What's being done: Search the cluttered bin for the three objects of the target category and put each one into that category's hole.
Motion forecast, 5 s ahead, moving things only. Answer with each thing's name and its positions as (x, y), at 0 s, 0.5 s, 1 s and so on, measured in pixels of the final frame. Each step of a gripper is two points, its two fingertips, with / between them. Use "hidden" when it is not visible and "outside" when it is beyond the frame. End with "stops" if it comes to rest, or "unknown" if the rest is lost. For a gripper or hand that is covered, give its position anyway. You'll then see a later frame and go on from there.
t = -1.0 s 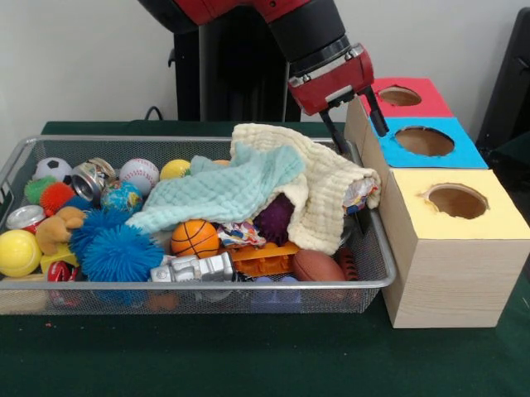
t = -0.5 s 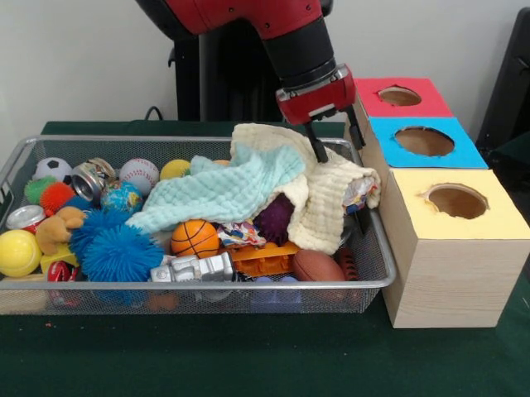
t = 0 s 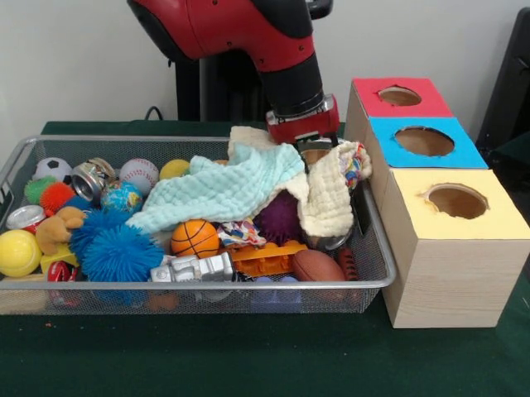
cream cloth: (303, 180) (300, 185) (298, 185) (275, 189) (263, 187) (254, 186) (246, 183) (228, 177) (196, 170) (158, 167) (131, 165)
mint green cloth: (219, 188) (217, 190) (215, 190) (195, 191) (184, 191) (177, 190) (172, 188) (160, 188) (140, 188) (129, 191) (128, 190)
purple spiky ball: (277, 217) (278, 220) (277, 222) (264, 230) (258, 229) (252, 226) (246, 224) (229, 218) (206, 208) (191, 199) (189, 190)
small orange basketball: (195, 240) (195, 240) (195, 240) (178, 238) (173, 240) (169, 240) (168, 240) (163, 239) (153, 239) stops
colorful dotted wrapper: (240, 234) (240, 235) (240, 236) (224, 241) (220, 241) (217, 242) (214, 242) (208, 242) (197, 239) (197, 238) (201, 235)
white baseball: (139, 177) (135, 177) (129, 178) (129, 177) (128, 177) (127, 177) (127, 177) (125, 176) hidden hidden hidden
small yellow ball: (176, 175) (171, 176) (163, 183) (151, 190) hidden hidden hidden hidden hidden hidden hidden
blue globe ball: (122, 200) (120, 200) (121, 203) (112, 201) (110, 200) (108, 200) (107, 200) (104, 200) hidden hidden hidden
crushed gold can: (330, 232) (331, 236) (333, 239) (338, 245) (337, 245) (336, 245) (336, 245) (334, 245) (330, 241) stops
wooden cube: hidden hidden hidden (310, 230) (308, 229) (307, 228) (307, 228) (304, 225) (295, 222) stops
crumpled white patterned wrapper: (353, 168) (345, 163) (341, 163) (313, 166) (302, 166) (290, 165) (277, 164) (259, 161) hidden hidden hidden
blue rubber strand ball: (122, 258) (122, 258) (122, 258) (116, 261) (113, 262) (111, 262) (110, 263) (107, 265) (103, 268) stops
gripper: (334, 171)/(309, 178) (330, 202)/(305, 208) (326, 209)/(301, 214) (290, 225)/(263, 227) (277, 223)/(251, 224) (264, 222)/(238, 223) (252, 220)/(226, 219) (229, 214)/(203, 211) (193, 201)/(166, 194) (150, 189)/(122, 179) (108, 188)/(80, 176)

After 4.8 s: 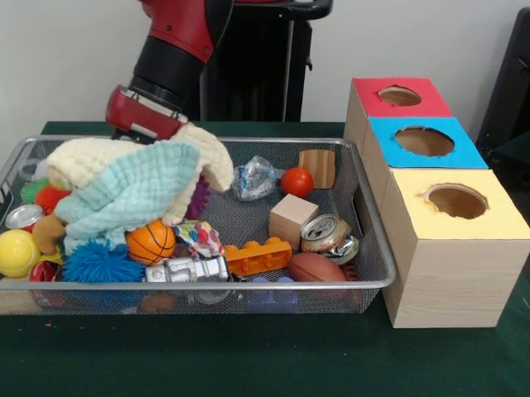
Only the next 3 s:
cream cloth: (142, 166) (113, 162) (99, 164) (98, 161) (97, 158) (101, 147) (109, 139)
mint green cloth: (128, 192) (130, 188) (131, 189) (136, 193) (141, 196) (141, 197) (136, 201)
purple spiky ball: (187, 195) (192, 182) (235, 203) (239, 204) stops
small orange basketball: (150, 240) (157, 238) (162, 237) stops
colorful dotted wrapper: (198, 237) (205, 231) (210, 232) stops
gripper: (129, 187)/(101, 177) (88, 187)/(60, 175) (77, 180)/(49, 168) (81, 180)/(51, 168) (75, 158)/(44, 144) (78, 136)/(45, 122) (105, 109)/(73, 95)

